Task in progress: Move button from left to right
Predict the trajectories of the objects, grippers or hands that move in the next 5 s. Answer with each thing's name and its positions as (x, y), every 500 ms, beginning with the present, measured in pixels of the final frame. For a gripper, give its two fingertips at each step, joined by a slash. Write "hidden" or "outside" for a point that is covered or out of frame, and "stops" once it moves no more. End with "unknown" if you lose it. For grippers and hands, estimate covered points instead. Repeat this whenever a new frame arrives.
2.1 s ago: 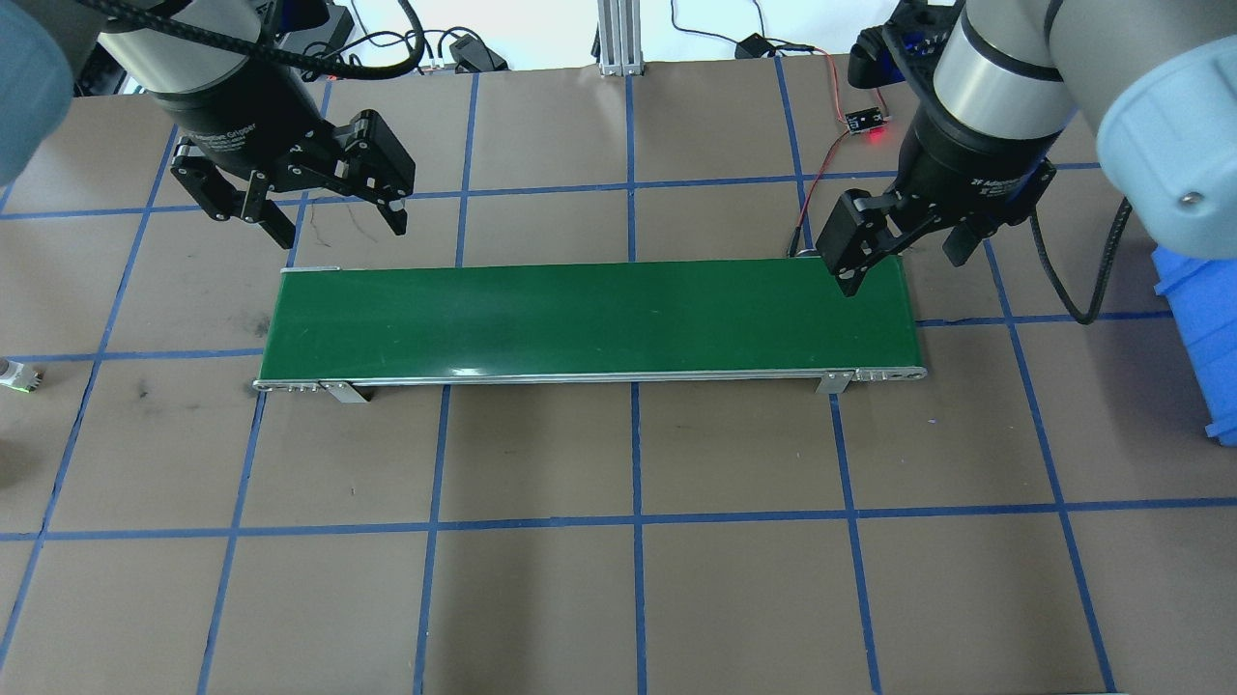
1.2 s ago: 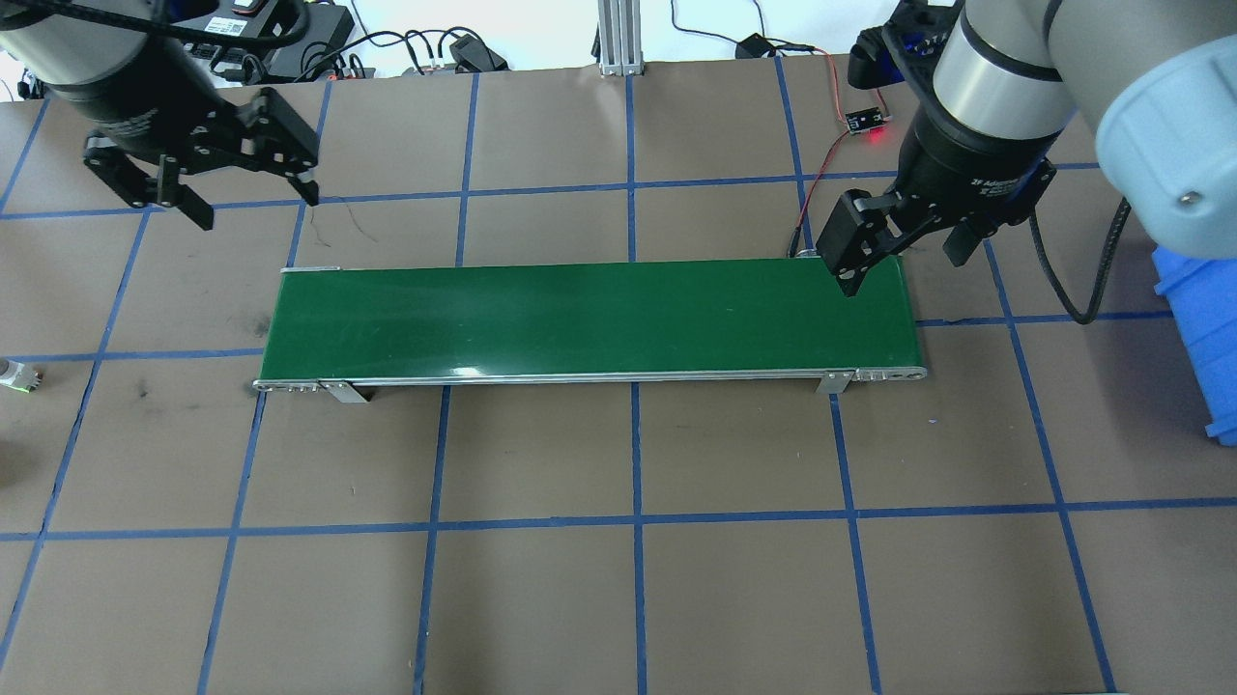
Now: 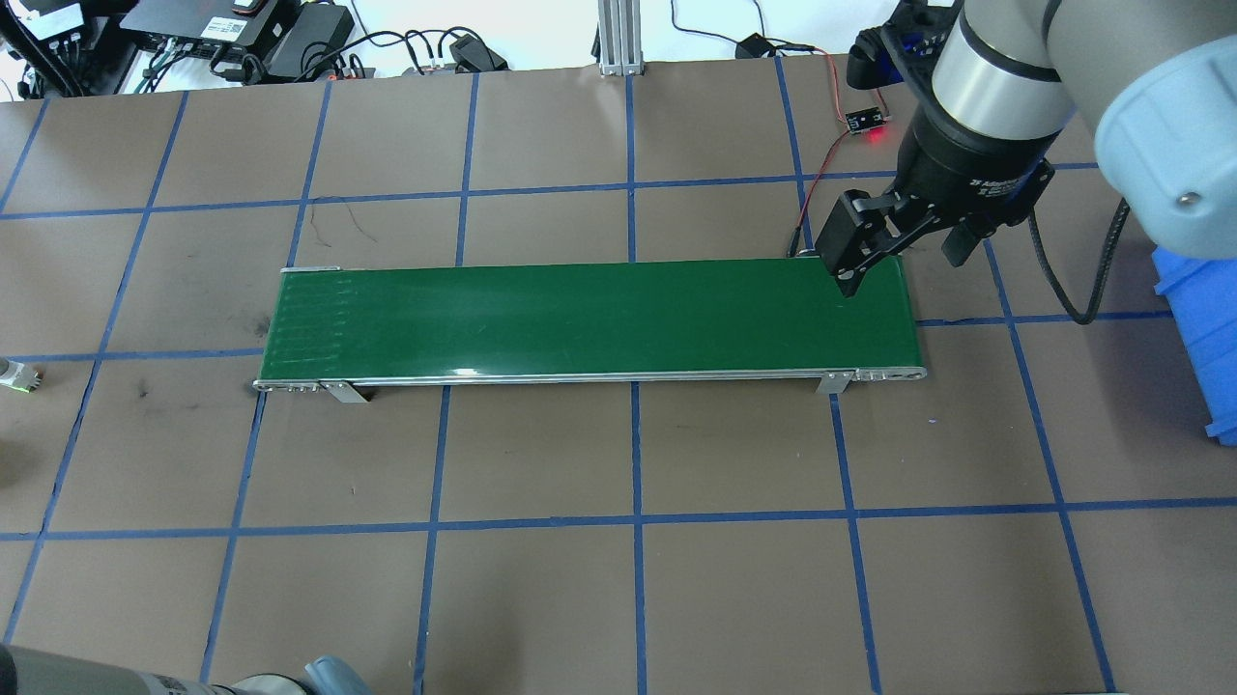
green push button with white body: (17, 376) (17, 376) (17, 376) (17, 376) (17, 376) (17, 376) (17, 376) (17, 376) (17, 376) (16, 376) (30, 351)
robot's left gripper: outside outside outside outside/(2, 371) outside/(11, 384) outside/(22, 387) outside/(29, 381) outside/(38, 368) outside/(38, 376) (12, 377)/(21, 382) outside

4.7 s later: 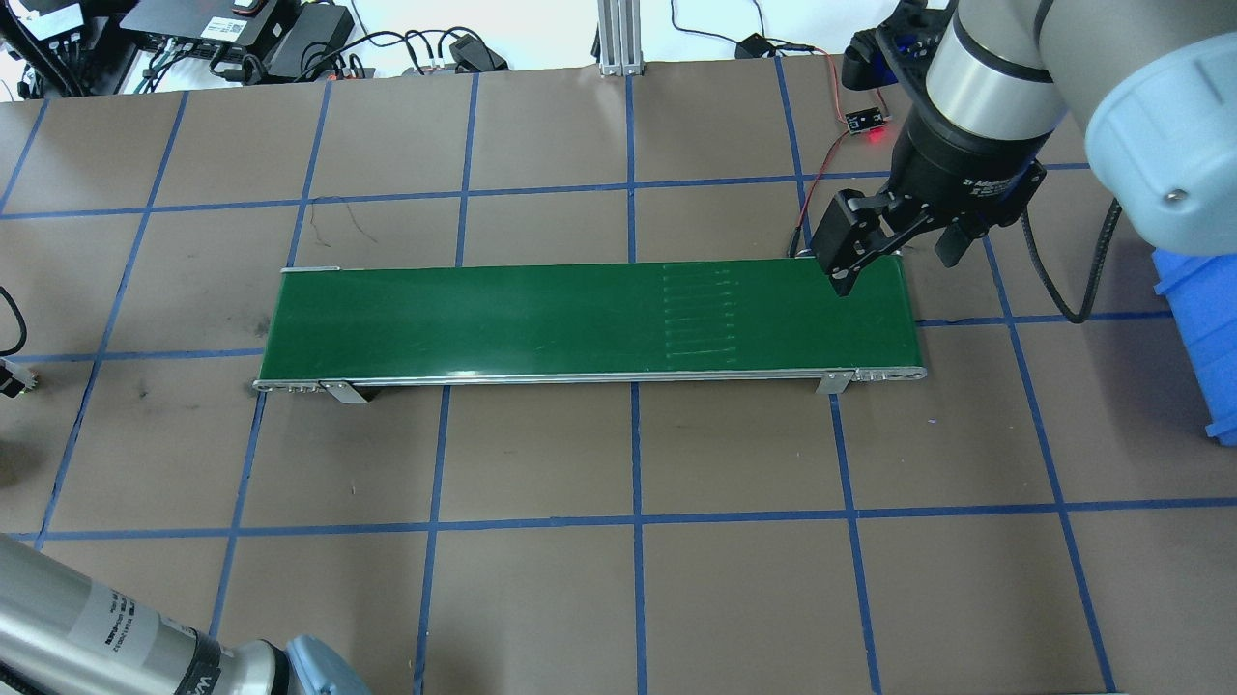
green push button with white body: (15, 376) (38, 338) (63, 299) (167, 243) (220, 231) (235, 220) (209, 215) (229, 246) (266, 279) (302, 293) (312, 288)
robot's left gripper: (7, 384)/(7, 385) outside (57, 307)/(57, 307) (167, 256)/(167, 256) (226, 241)/(226, 241) (248, 227)/(248, 227) (219, 225)/(219, 225) (242, 252)/(242, 252) (276, 293)/(276, 293) (318, 304)/(318, 304) (325, 295)/(325, 295)

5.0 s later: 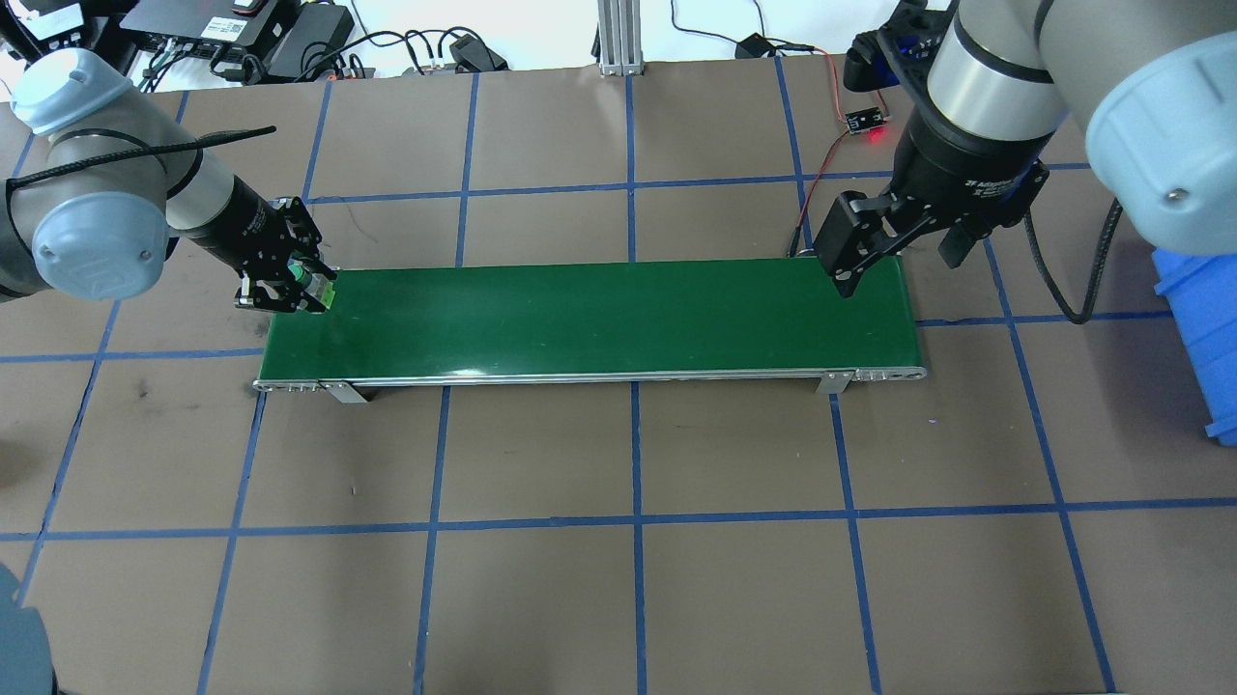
green push button with white body: (313, 288) (313, 298) (306, 313) (313, 318) (355, 317) (400, 317) (444, 316) (488, 314) (534, 313) (580, 312) (626, 310)
robot's left gripper: (325, 295)/(325, 295) (326, 305)/(326, 305) (298, 348)/(323, 286) (268, 351)/(297, 290) (268, 349)/(297, 288) (246, 336)/(299, 284) (196, 241)/(274, 216) (234, 193)/(311, 171) (227, 211)/(306, 188) (245, 247)/(335, 226) (311, 264)/(407, 250)
robot's right gripper: (844, 287)/(944, 260) (844, 287)/(944, 260) (844, 287)/(944, 260) (844, 287)/(944, 260) (845, 287)/(945, 260) (843, 289)/(943, 263) (831, 290)/(927, 267) (810, 303)/(895, 283) (784, 306)/(861, 294) (774, 302)/(852, 299) (756, 283)/(833, 292)

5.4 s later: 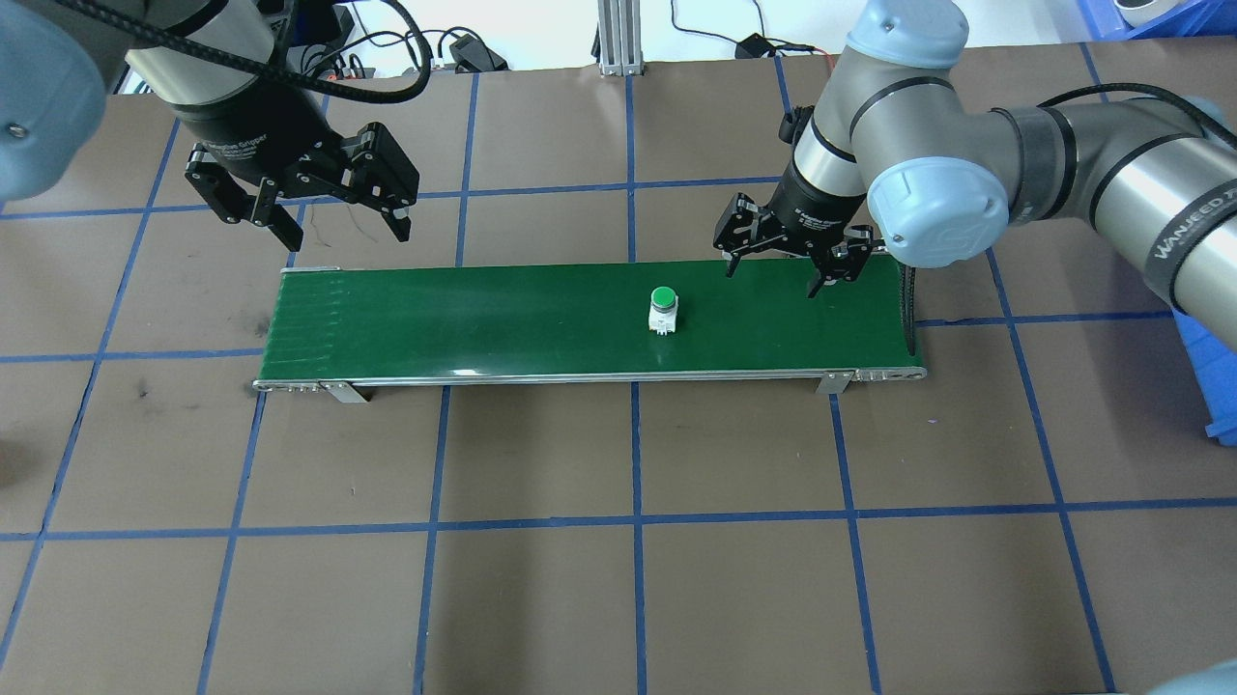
green push button with white body: (663, 309) (708, 309) (755, 307) (799, 299) (976, 245) hidden hidden hidden hidden hidden hidden
robot's right gripper: (734, 271)/(809, 290) (704, 268)/(776, 292) (740, 305)/(745, 307) (787, 315)/(787, 315) (952, 249)/(952, 249) (1228, 245)/(1228, 245) outside outside outside outside outside

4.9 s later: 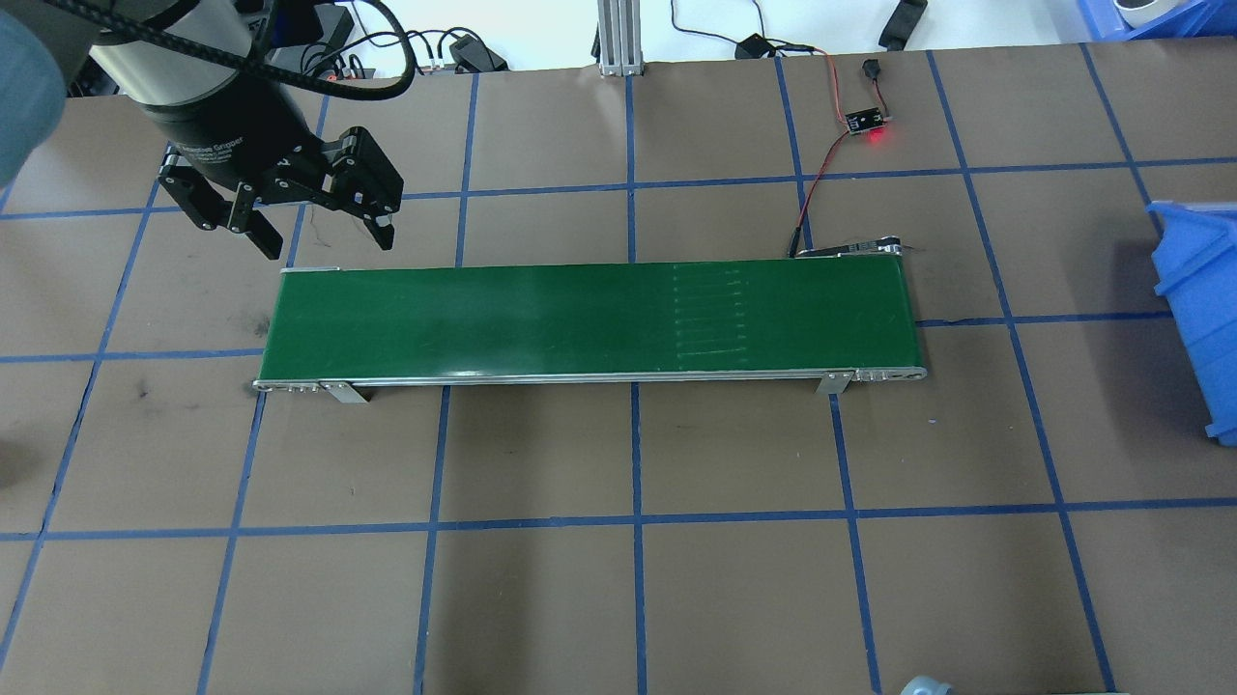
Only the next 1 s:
robot's right gripper: outside (1018, 240)/(1115, 197) (869, 268)/(971, 235)

